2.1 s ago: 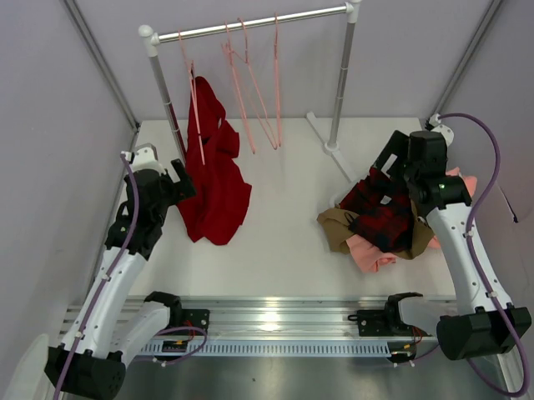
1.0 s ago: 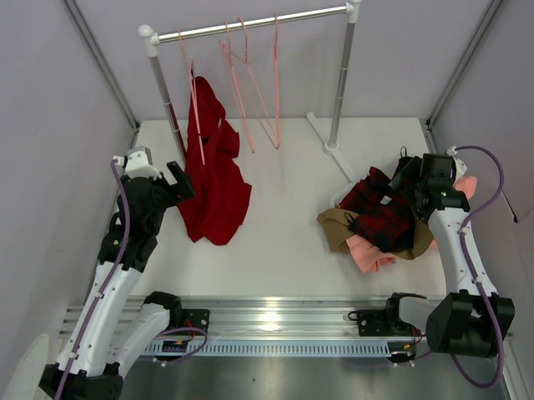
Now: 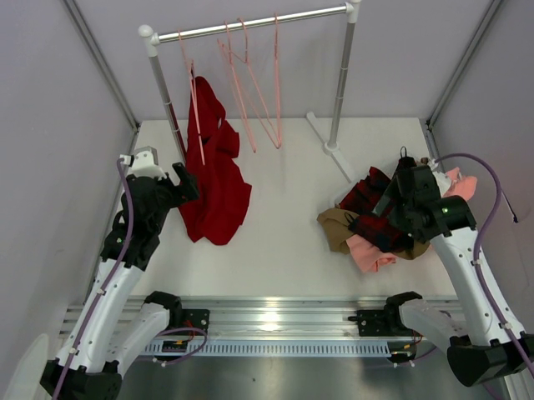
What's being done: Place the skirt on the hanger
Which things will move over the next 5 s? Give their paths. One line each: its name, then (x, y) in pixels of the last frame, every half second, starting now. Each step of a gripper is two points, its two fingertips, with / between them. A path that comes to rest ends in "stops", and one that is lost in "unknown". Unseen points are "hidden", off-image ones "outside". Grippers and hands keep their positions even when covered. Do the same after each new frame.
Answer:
red and black plaid skirt: (382, 208) (383, 205) (382, 185) (374, 160) (361, 182) (350, 191) (308, 204) (259, 247) (277, 242) (284, 240) (283, 239)
robot's left gripper: (164, 184)/(195, 177) (164, 185)/(195, 177) (165, 185)/(196, 177) (165, 185)/(196, 178) (169, 186)/(199, 179) (177, 180)/(207, 180) (189, 180)/(217, 183) (189, 185)/(217, 189) (220, 220)/(245, 226) (242, 237)/(267, 244) (250, 236)/(253, 237)
robot's right gripper: (380, 213)/(409, 231) (388, 216)/(401, 223) (404, 168)/(404, 168) (406, 95)/(406, 95) (381, 131)/(381, 131) (345, 190)/(345, 190) (266, 163)/(266, 163) (292, 222)/(292, 222) (327, 217)/(327, 217) stops

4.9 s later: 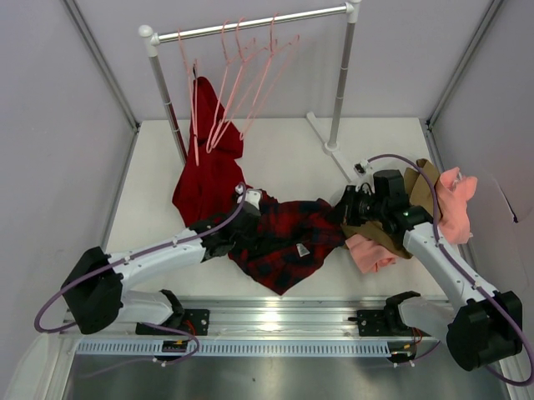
red and black plaid skirt: (284, 240) (275, 235) (269, 229) (269, 233) stops
robot's left gripper: (249, 236)/(255, 238) (234, 206)/(234, 206) (221, 223)/(222, 224) (229, 235)/(234, 236) (227, 223)/(248, 227) (217, 199)/(245, 203) (220, 115)/(254, 114) (233, 96)/(261, 90) (224, 94)/(249, 87) (226, 100)/(246, 94) (228, 111)/(242, 109)
robot's right gripper: (327, 217)/(327, 217) (320, 218)/(320, 218) (305, 196)/(305, 196) (305, 198)/(312, 197) (310, 217)/(330, 215) (319, 234)/(340, 235) (323, 227)/(345, 229) (340, 219)/(362, 223) (345, 217)/(367, 221) stops

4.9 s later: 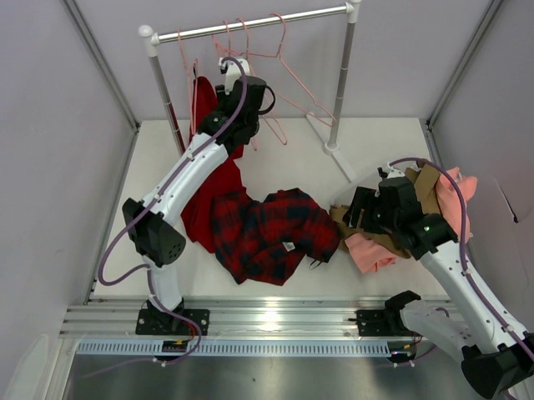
pink wire hanger: (235, 88) (235, 89) (232, 90) (228, 88) (218, 79) (206, 90) (184, 148) (199, 206) (217, 230) (238, 233) (244, 243)
robot's left gripper: (228, 110)/(243, 108) (222, 109)/(235, 106) (224, 113)/(231, 112) (228, 111)/(228, 111) (229, 105)/(230, 105) (211, 107)/(211, 107) (184, 171)/(184, 171) (188, 232)/(189, 232) (206, 253)/(206, 253) (229, 254)/(229, 254) (231, 263)/(231, 263)
robot's right gripper: (345, 218)/(366, 221) (344, 218)/(365, 222) (342, 219)/(363, 223) (341, 219)/(362, 223) (340, 217)/(360, 221) (342, 208)/(364, 214) (325, 229)/(349, 231) (313, 277)/(336, 274) (313, 276)/(328, 277) (320, 265)/(330, 268) (320, 262)/(326, 264)

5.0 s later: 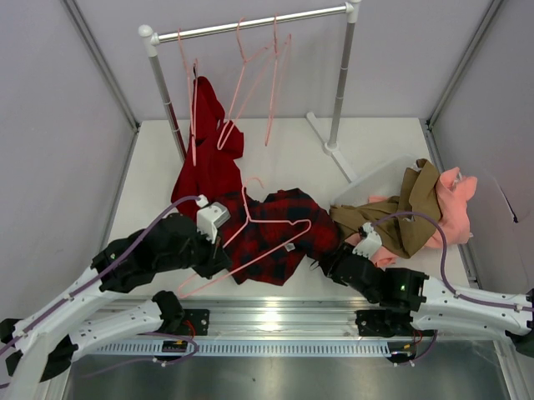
pink wire hanger: (244, 242) (242, 252) (240, 258) (241, 259) (243, 261) (245, 263) (249, 264) (254, 265) (260, 266) (266, 267) (275, 267)
robot's left gripper: (231, 262)/(231, 263) (227, 272)/(227, 272) (223, 278)/(223, 278) (224, 280)/(224, 280) (224, 281)/(224, 281) (226, 283)/(226, 283) (231, 284)/(231, 284) (235, 285)/(235, 285) (239, 283)/(239, 283) (244, 286)/(244, 286) (253, 285)/(253, 285)
robot's right gripper: (320, 262)/(327, 264) (318, 263)/(322, 264) (312, 269)/(320, 271) (316, 268)/(318, 270) (314, 264)/(317, 266) (320, 266)/(320, 266) (323, 269)/(323, 269) (322, 267)/(322, 267) (323, 269)/(323, 269) stops

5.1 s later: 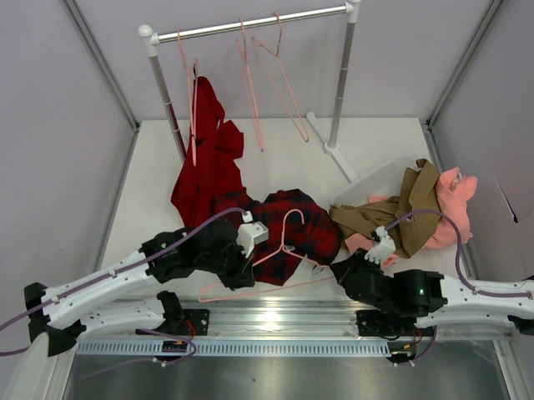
pink wire hanger: (278, 267) (264, 268) (250, 266) (251, 265) (254, 263) stops
robot's left gripper: (253, 284)/(253, 284) (242, 288)/(242, 288) (227, 284)/(227, 284) (229, 283)/(229, 283) (232, 283)/(232, 283) (236, 282)/(236, 282) stops
robot's right gripper: (332, 266)/(332, 266) (331, 268)/(338, 269) (323, 270)/(330, 271) stops

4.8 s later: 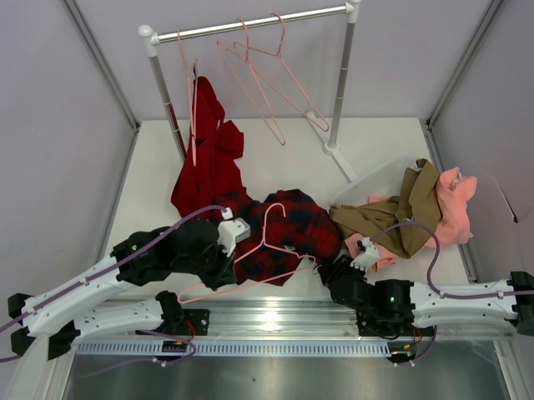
red and black plaid skirt: (272, 235) (272, 235) (272, 235) (272, 235) (273, 236) (274, 237) (275, 239) (277, 240) (281, 237) (285, 234) (286, 234)
pink wire hanger: (255, 260) (255, 261) (258, 263) (263, 264) (267, 265) (275, 267) (282, 266) (289, 256) (296, 223) (304, 198) (312, 202)
robot's left gripper: (235, 280)/(235, 280) (234, 280)/(234, 280) (237, 282)/(237, 282) (240, 282)/(240, 283) (243, 284)/(243, 284) (252, 285)/(252, 285) (260, 284)/(260, 284) (268, 277)/(268, 277) (277, 245)/(278, 245) (288, 215)/(288, 216) (294, 222)/(294, 222)
robot's right gripper: (320, 268)/(325, 269) (323, 267)/(323, 267) (325, 268)/(325, 268) (325, 270)/(325, 270) (322, 268)/(322, 268) (322, 267)/(322, 267) (321, 267)/(321, 267) (325, 259)/(337, 261) (350, 234)/(366, 237) (312, 212)/(337, 210) (292, 197)/(309, 197)

